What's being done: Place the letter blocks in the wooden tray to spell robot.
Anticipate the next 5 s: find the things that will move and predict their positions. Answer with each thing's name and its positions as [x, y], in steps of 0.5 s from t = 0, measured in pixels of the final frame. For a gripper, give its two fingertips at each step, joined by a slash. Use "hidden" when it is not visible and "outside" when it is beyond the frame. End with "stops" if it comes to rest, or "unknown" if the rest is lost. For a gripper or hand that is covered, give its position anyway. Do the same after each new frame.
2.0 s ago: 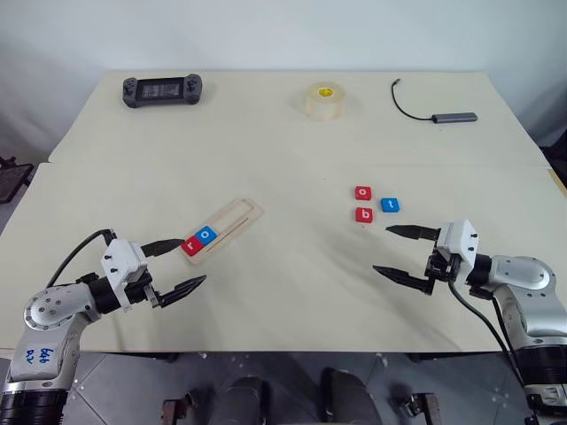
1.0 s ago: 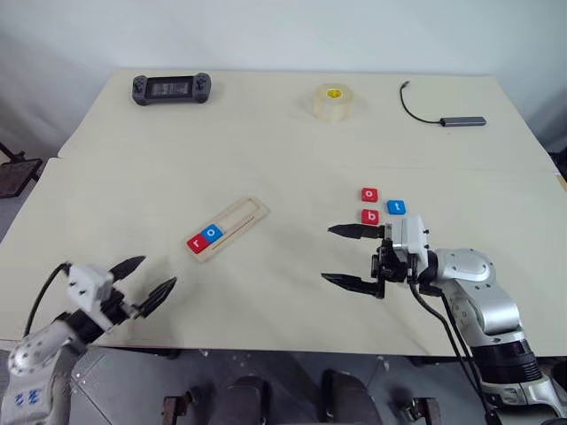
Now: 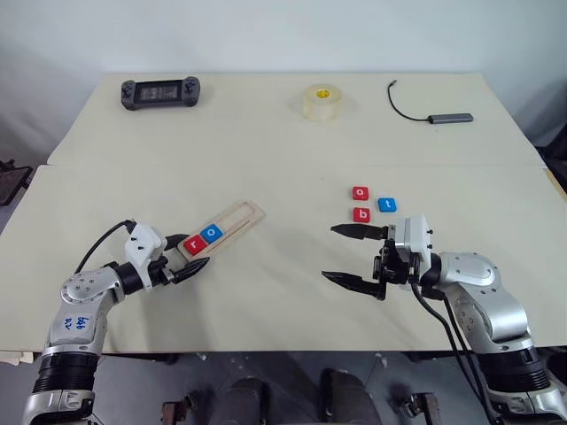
wooden tray: [221, 233] [249, 244] [284, 257] [304, 266] stops
red letter r block: [195, 244] [221, 249] [253, 256] [270, 261] stops
blue letter o block: [211, 234] [239, 243] [274, 254] [292, 262] stops
red letter b block: [364, 215] [364, 215] [364, 215] [364, 215] [364, 215] [364, 215] [364, 215] [364, 215] [364, 214] [364, 213] [385, 231]
left gripper: [190, 235]/[210, 258] [214, 238]/[229, 266] [244, 241]/[251, 276] [240, 245]/[247, 283] [221, 237]/[237, 274] [223, 238]/[241, 274] [223, 236]/[242, 273] [223, 236]/[243, 272] [229, 235]/[247, 273] [235, 235]/[252, 274] [245, 235]/[259, 276]
right gripper: [330, 228]/[321, 272] [368, 237]/[353, 277] [414, 249]/[392, 284] [458, 248]/[427, 275] [442, 197]/[408, 220] [405, 191]/[378, 202] [400, 192]/[372, 204] [383, 195]/[355, 204] [379, 203]/[355, 209] [376, 212]/[357, 215] [398, 229]/[374, 234]

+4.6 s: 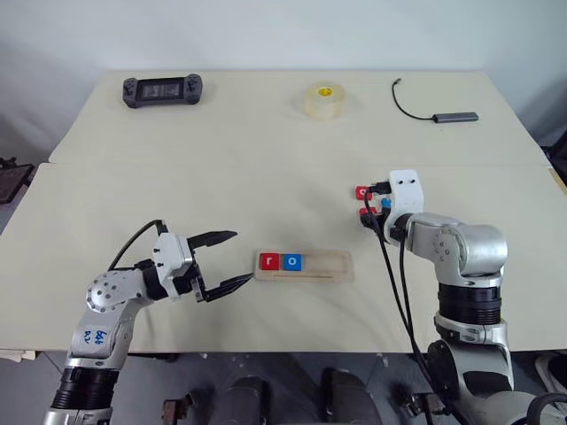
red letter b block: [368, 214] [389, 235] [406, 251] [404, 250] [401, 249] [367, 244] [317, 259] [310, 262] [310, 262] [308, 262] [299, 262]
left gripper: [237, 233]/[254, 274] [246, 235]/[260, 276] [254, 237]/[264, 278] [257, 238]/[267, 280] [260, 240]/[270, 285] [262, 245]/[270, 291] [258, 246]/[268, 290] [254, 244]/[265, 288] [244, 245]/[256, 287] [233, 247]/[245, 287] [232, 244]/[245, 285]
right gripper: [379, 213]/[360, 216] [403, 233]/[378, 238] [419, 246]/[394, 259] [408, 238]/[402, 270] [395, 237]/[395, 259] [363, 235]/[364, 254] [314, 249]/[312, 270] [325, 255]/[324, 275] [330, 258]/[329, 269] [317, 258]/[317, 260] [326, 251]/[322, 260]

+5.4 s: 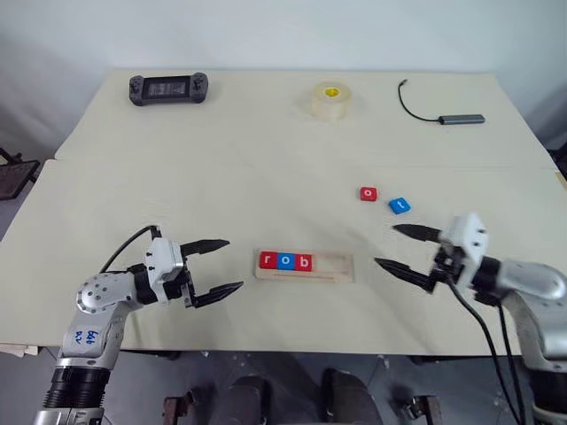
red letter o block: [363, 193] [363, 193] [363, 193] [363, 193] [363, 193] [357, 190] [376, 206] [385, 251] [393, 260] stops
left gripper: [230, 242]/[244, 282] [234, 232]/[248, 271] [235, 229]/[250, 268] [237, 228]/[253, 267] [237, 227]/[255, 265] [236, 229]/[255, 268] [246, 228]/[263, 267] [247, 230]/[261, 269] [245, 234]/[258, 274] [246, 237]/[258, 279] [249, 239]/[260, 283]
right gripper: [392, 227]/[374, 259] [454, 246]/[421, 273] [422, 188]/[391, 209] [405, 189]/[377, 201] [370, 186]/[344, 196] [368, 190]/[349, 194] [386, 206]/[368, 212] [397, 251]/[377, 255] [401, 249]/[385, 270] [396, 246]/[390, 270] [390, 246]/[390, 266]

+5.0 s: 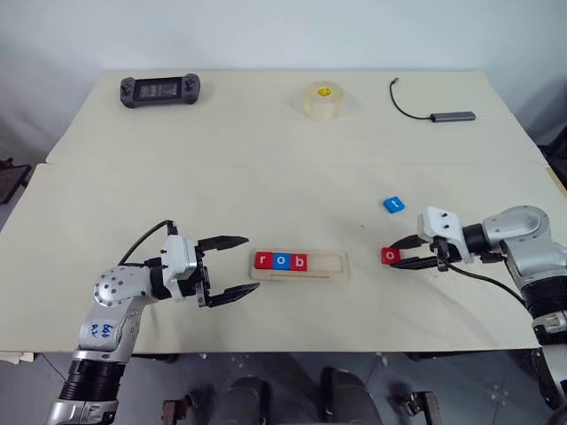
red letter o block: [391, 256] [359, 258] [324, 260] [318, 262] stops
blue letter t block: [394, 205] [394, 205] [394, 205] [394, 205] [394, 205] [394, 205] [394, 205] [393, 206] [387, 206] [387, 206] [388, 217]
left gripper: [249, 239]/[260, 283] [246, 242]/[259, 285] [242, 244]/[256, 286] [240, 240]/[255, 281] [239, 235]/[254, 275] [238, 230]/[253, 269] [238, 228]/[254, 267] [239, 229]/[256, 268] [246, 226]/[260, 266] [245, 227]/[261, 266] [245, 230]/[261, 269]
right gripper: [390, 246]/[390, 266] [358, 247]/[358, 268] [323, 249]/[323, 270] [349, 242]/[341, 269] [406, 233]/[383, 256] [463, 224]/[425, 243] [412, 203]/[383, 214] [406, 205]/[384, 212] [410, 232]/[391, 237] [401, 210]/[374, 215] [399, 215]/[377, 217]

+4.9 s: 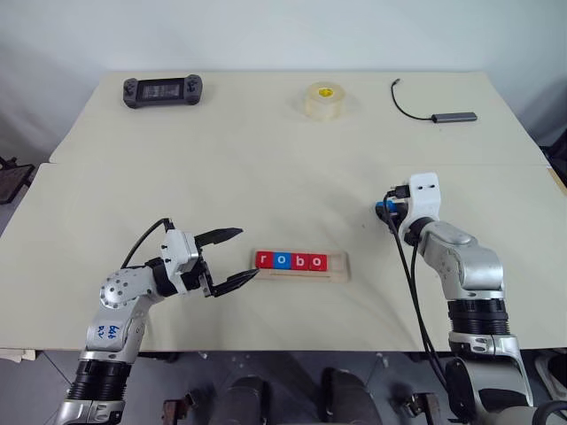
blue letter t block: [385, 208] [399, 252] [403, 265] [404, 266] [403, 264] [384, 261] [363, 262] [343, 263] [337, 263] stops
left gripper: [244, 230]/[260, 269] [250, 230]/[265, 271] [251, 229]/[265, 270] [250, 233]/[262, 276] [248, 237]/[259, 280] [246, 237]/[257, 280] [243, 237]/[255, 280] [241, 238]/[254, 281] [235, 238]/[249, 281] [228, 239]/[241, 281] [220, 239]/[233, 281]
right gripper: [396, 206]/[375, 208] [409, 250]/[388, 251] [412, 251]/[384, 259] [400, 251]/[392, 279] [397, 254]/[396, 276] [384, 248]/[382, 269] [369, 243]/[367, 268] [354, 238]/[353, 268] [366, 246]/[364, 271] [378, 247]/[375, 279] [391, 248]/[386, 287]

